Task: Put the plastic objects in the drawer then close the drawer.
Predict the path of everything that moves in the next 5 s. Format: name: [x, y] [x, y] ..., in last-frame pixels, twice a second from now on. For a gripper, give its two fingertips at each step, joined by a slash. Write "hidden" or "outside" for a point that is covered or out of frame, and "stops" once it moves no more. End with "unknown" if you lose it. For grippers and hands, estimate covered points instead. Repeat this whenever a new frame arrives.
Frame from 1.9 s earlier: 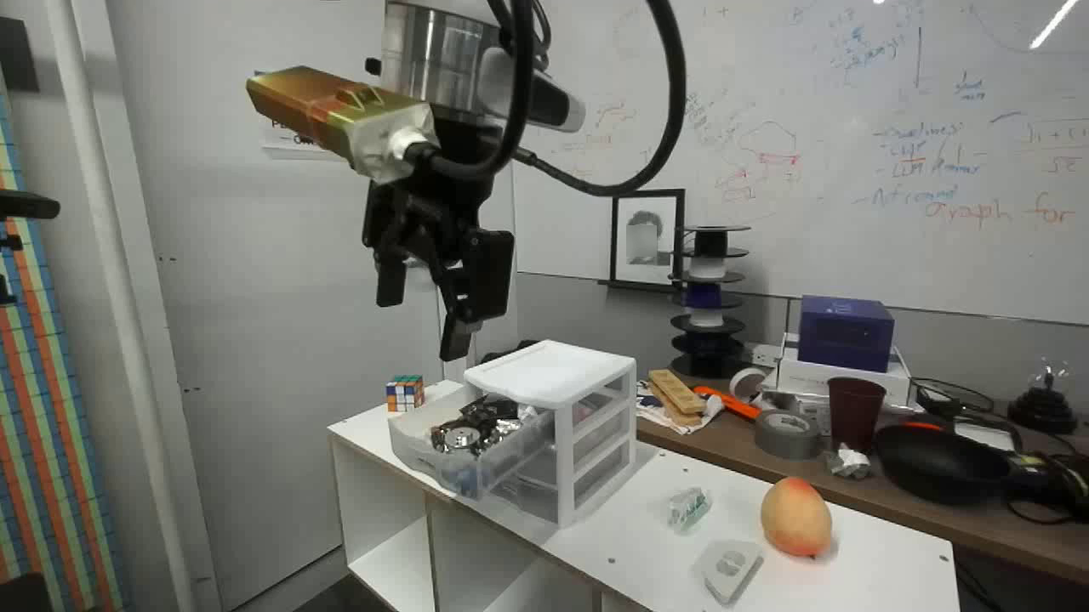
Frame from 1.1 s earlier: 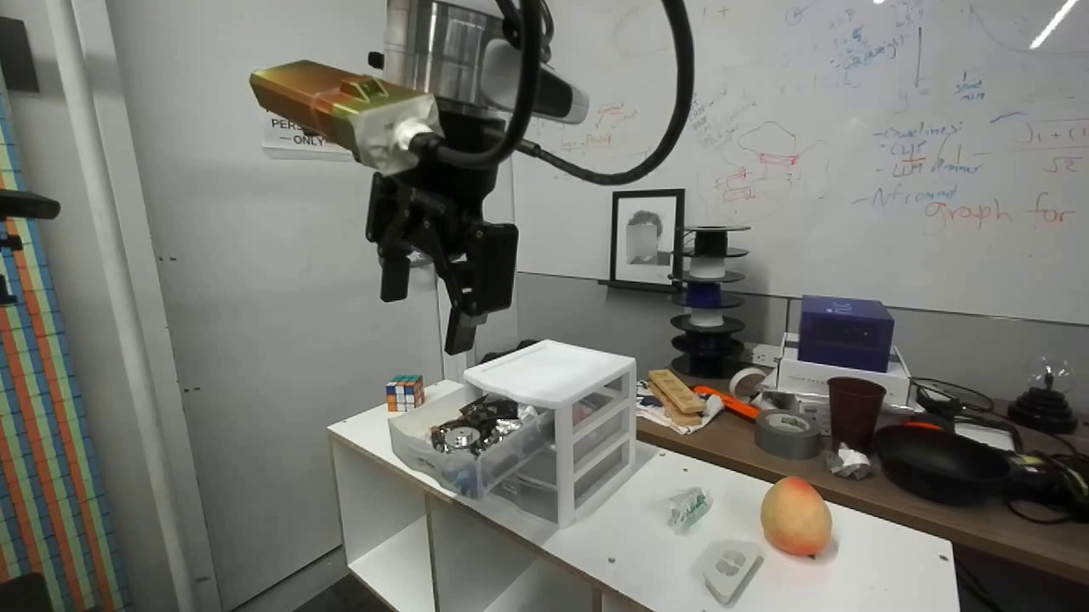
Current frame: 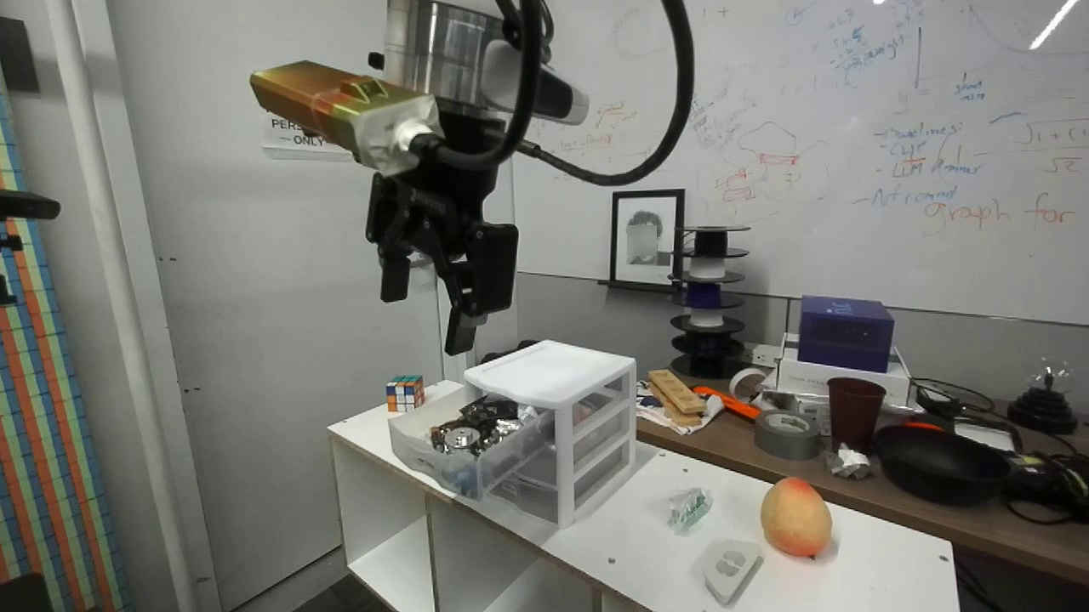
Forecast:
small clear plastic bag with green parts: [687, 508] [687, 508] [687, 508] [687, 508] [687, 508] [687, 508] [687, 508] [687, 508] [683, 510] [682, 510] [708, 457]
gripper: [457, 349]/[397, 301] [462, 348]/[401, 301] [557, 307]/[482, 271] [682, 351]/[602, 325] [749, 422]/[669, 394] [784, 480]/[705, 447] [740, 478]/[672, 449] [721, 503]/[659, 473] [695, 512]/[670, 499] [680, 512]/[679, 511] [712, 469]/[710, 468]

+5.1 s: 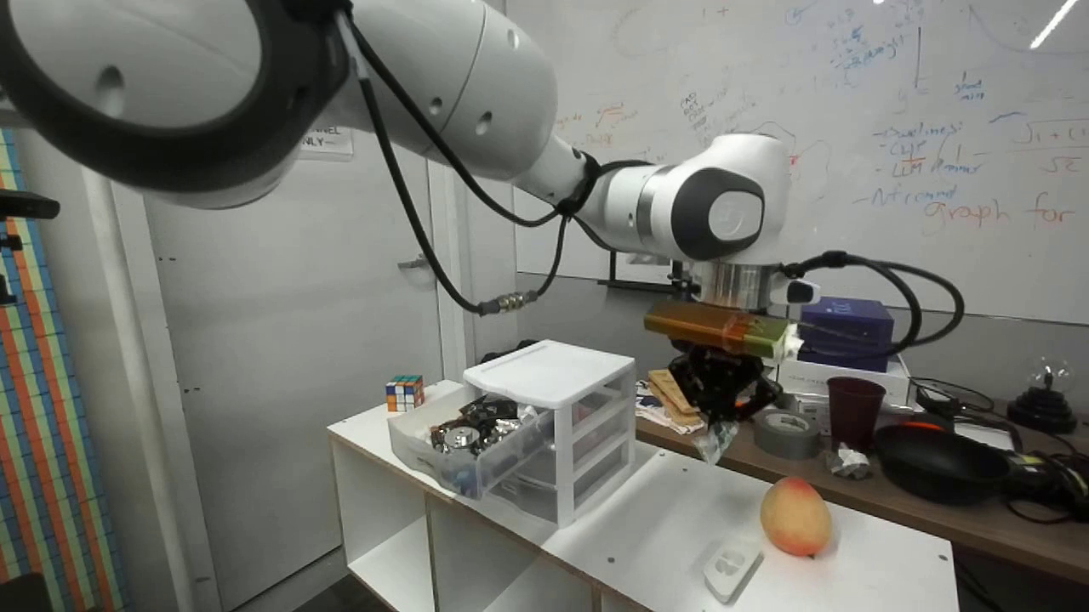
small clear plastic bag with green parts: [716, 439] [640, 415] [563, 392] [491, 372] [487, 395] [482, 417] [477, 436] stops
gripper: [716, 443]/[714, 443] [674, 381]/[672, 381] [593, 374]/[591, 374] [495, 378]/[493, 377] [472, 411]/[470, 411] [494, 439]/[492, 439] [475, 442]/[473, 442] [474, 436]/[469, 436] [494, 414]/[449, 415] [551, 340]/[472, 338] [692, 355]/[606, 331]

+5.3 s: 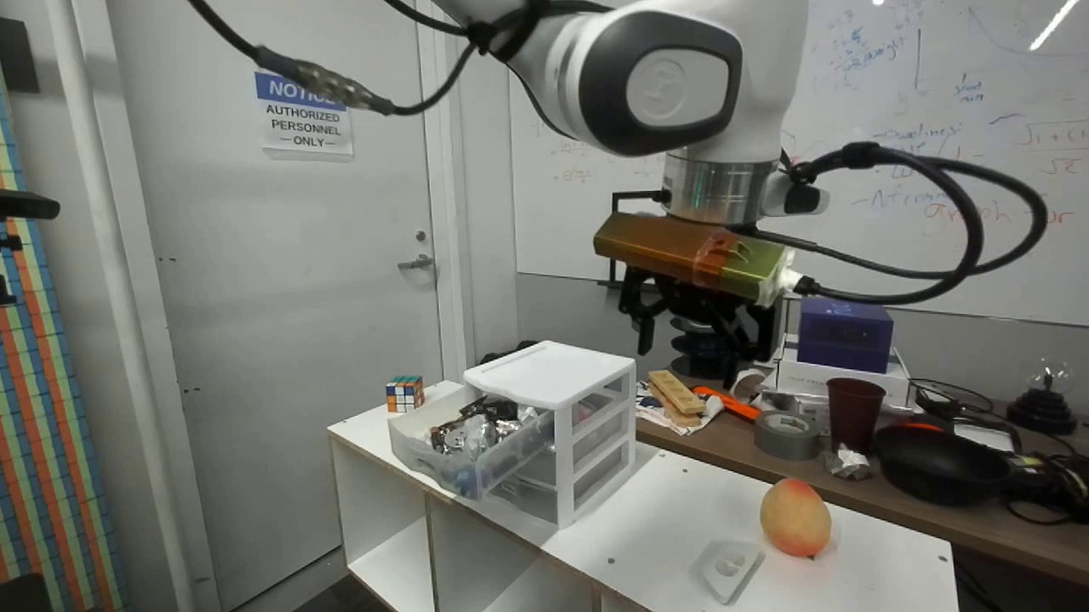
translucent grey plastic piece with two holes: [732, 570] [732, 570] [732, 570] [732, 570] [732, 570] [728, 570] [721, 567] [731, 560] [701, 423] [610, 355] [497, 380]
gripper: [726, 383]/[648, 352] [763, 458]/[685, 423] [801, 516]/[715, 472] [803, 557]/[719, 508] [784, 584]/[703, 535] [773, 592]/[699, 548] [737, 575]/[704, 557] [754, 576]/[720, 557] [737, 429]/[706, 420] [635, 354]/[607, 347] [514, 381]/[485, 372]

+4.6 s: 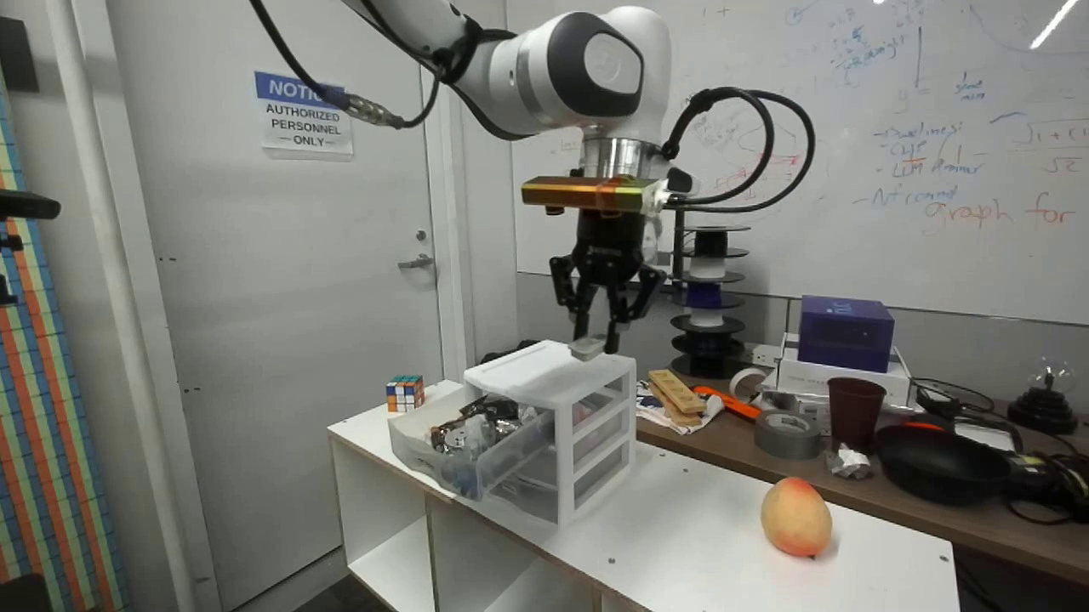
translucent grey plastic piece with two holes: [587, 347] [474, 388] [461, 424] [457, 436] [457, 436] [451, 436] [447, 437] [447, 437] [447, 437] hidden hidden
gripper: [612, 352]/[585, 345] [495, 394]/[466, 385] [477, 441]/[444, 435] [476, 437]/[446, 433] [476, 435]/[446, 431] [495, 417]/[438, 411] [460, 375]/[388, 365] [444, 380]/[384, 357] [423, 430]/[370, 399] [425, 488]/[365, 457] [412, 510]/[371, 493]

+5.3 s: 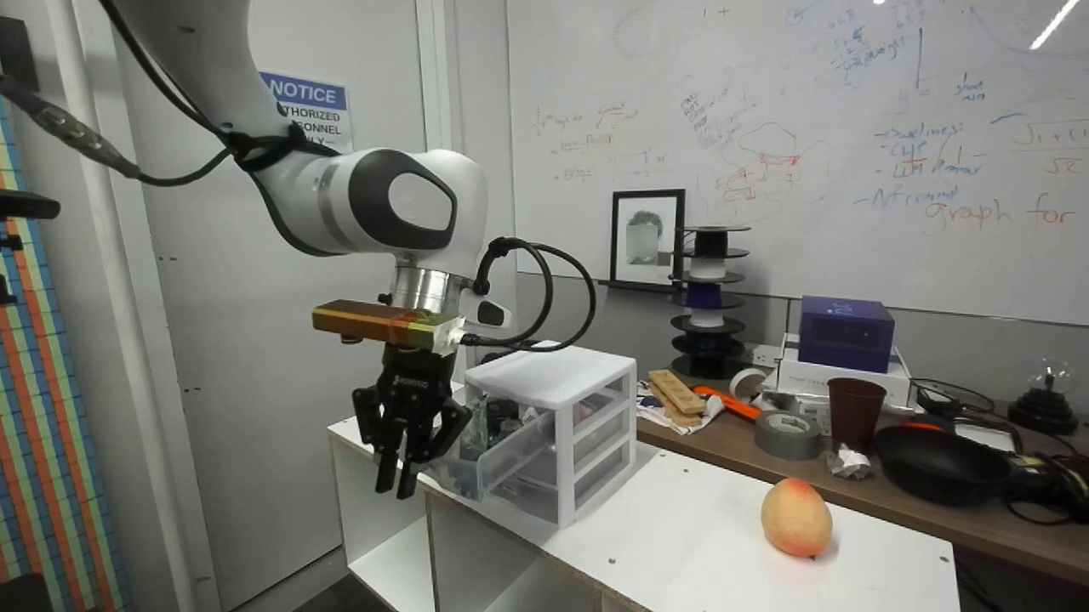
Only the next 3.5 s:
small clear plastic bag with green parts: [475, 427] [497, 422] hidden hidden hidden hidden hidden hidden
translucent plastic drawer: [471, 440] [498, 429] [519, 418] [546, 399] stops
gripper: [405, 495]/[384, 489] [448, 472]/[444, 472] [479, 457]/[474, 457] [506, 435]/[503, 435] [512, 431]/[509, 431] [507, 418]/[503, 417] [468, 365]/[465, 364] [429, 360]/[413, 349]

